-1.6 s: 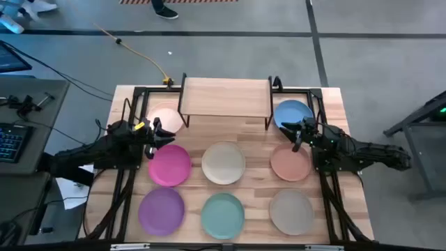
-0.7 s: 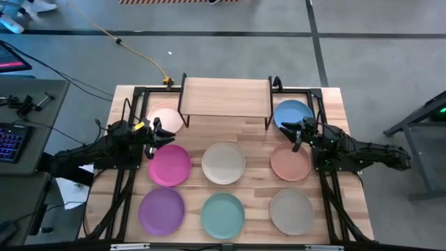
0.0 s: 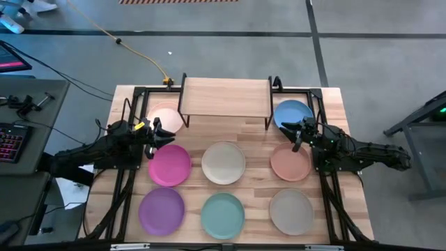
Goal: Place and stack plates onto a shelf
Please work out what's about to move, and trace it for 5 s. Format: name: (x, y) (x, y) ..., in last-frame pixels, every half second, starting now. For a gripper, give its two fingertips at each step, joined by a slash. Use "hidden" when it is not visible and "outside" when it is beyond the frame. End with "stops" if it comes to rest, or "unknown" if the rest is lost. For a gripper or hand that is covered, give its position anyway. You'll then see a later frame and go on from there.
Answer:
robot's left gripper: (175, 136)/(175, 140) (175, 136)/(175, 140) (175, 136)/(175, 140) (175, 136)/(175, 140) (174, 133)/(173, 136) (171, 126)/(170, 128) (158, 110)/(157, 113) (159, 102)/(158, 105) (164, 102)/(163, 105) (164, 104)/(164, 107) (173, 108)/(174, 112)
robot's right gripper: (280, 128)/(281, 124) (280, 128)/(281, 124) (280, 128)/(281, 124) (280, 128)/(281, 124) (281, 125)/(282, 122) (282, 123)/(283, 120) (292, 113)/(292, 110) (305, 102)/(306, 98) (302, 103)/(307, 97) (292, 124)/(296, 117) (288, 129)/(292, 122)

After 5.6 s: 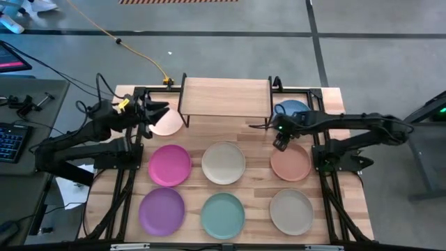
blue plate: (293, 117) (293, 117) (293, 117) (293, 117) (293, 117) (294, 118) (296, 119) (298, 119) (299, 110) (300, 98) (297, 84)
robot's right gripper: (278, 137)/(282, 131) (279, 134)/(284, 128) (280, 134)/(285, 129) (280, 135)/(285, 129) (282, 136)/(287, 131) (283, 135)/(285, 133) (285, 135)/(285, 135) (285, 131)/(285, 131) (286, 126)/(286, 126) (290, 113)/(290, 113) (286, 99)/(286, 99)

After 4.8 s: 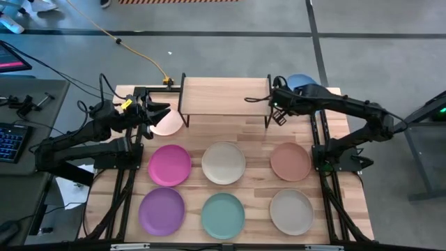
blue plate: (300, 91) (291, 73) (270, 66) (250, 82) (244, 93) stops
robot's left gripper: (170, 105)/(171, 109) (171, 105)/(171, 109) (171, 105)/(171, 109) (171, 106)/(171, 110) (172, 108)/(173, 112) (172, 108)/(173, 112) (172, 108)/(173, 112) (172, 108)/(173, 112) (172, 108)/(173, 112) (172, 107)/(173, 111) (176, 117)/(175, 120)
robot's right gripper: (288, 105)/(288, 105) (280, 92)/(280, 92) (265, 90)/(265, 90) (253, 104)/(253, 104) (248, 113)/(248, 113) (248, 112)/(248, 112) (248, 112)/(248, 112) (249, 110)/(249, 108) (250, 106)/(251, 103) (256, 101)/(257, 98) (260, 102)/(261, 99)

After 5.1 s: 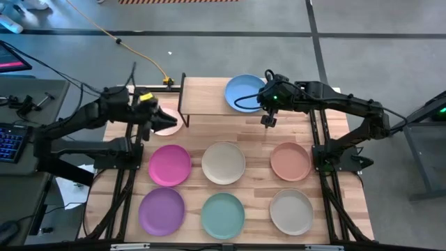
robot's left gripper: (178, 122)/(177, 125) (186, 143)/(186, 145) (199, 154)/(198, 158) (194, 158)/(195, 161) (190, 165)/(192, 167) (187, 168)/(190, 171) (186, 171)/(189, 173) (186, 173)/(189, 175) (186, 173)/(188, 176) (186, 174)/(187, 176) (184, 176)/(184, 176)

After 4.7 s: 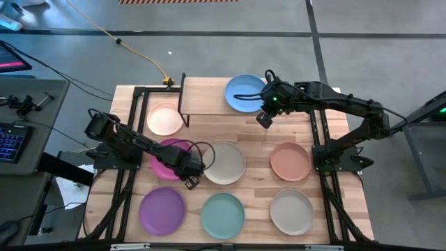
magenta plate: (171, 159) (171, 158) (173, 160) (178, 158) (187, 152) (196, 141) (203, 126) (208, 124) stops
robot's left gripper: (185, 175)/(186, 176) (182, 175)/(183, 176) (179, 176)/(179, 176) (178, 174)/(178, 174) (182, 171)/(182, 171) (185, 160)/(185, 160) (190, 145)/(190, 145) (195, 143)/(195, 143) stops
robot's right gripper: (261, 107)/(263, 105) (261, 108)/(262, 106) (260, 112)/(262, 110) (256, 124)/(258, 116) (249, 131)/(248, 123) (242, 132)/(239, 124) (238, 131)/(234, 123) (231, 132)/(227, 125) (229, 138)/(225, 131) (227, 137)/(223, 130) (227, 132)/(227, 132)

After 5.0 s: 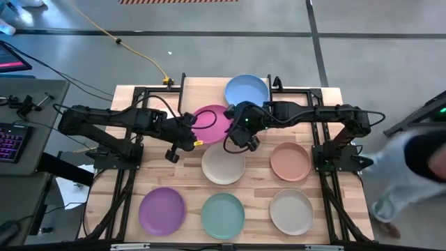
magenta plate: (212, 124) (213, 124) (214, 117) (216, 110) (226, 99) (239, 88) (243, 88) (246, 88) stops
robot's left gripper: (196, 142)/(196, 142) (198, 141)/(197, 142) (199, 138)/(198, 142) (201, 123)/(200, 129) (197, 118)/(196, 124) stops
robot's right gripper: (227, 132)/(227, 132) (228, 134)/(228, 134) (228, 131)/(228, 131) (231, 126)/(231, 126) (235, 120)/(235, 120) (250, 108)/(250, 108) stops

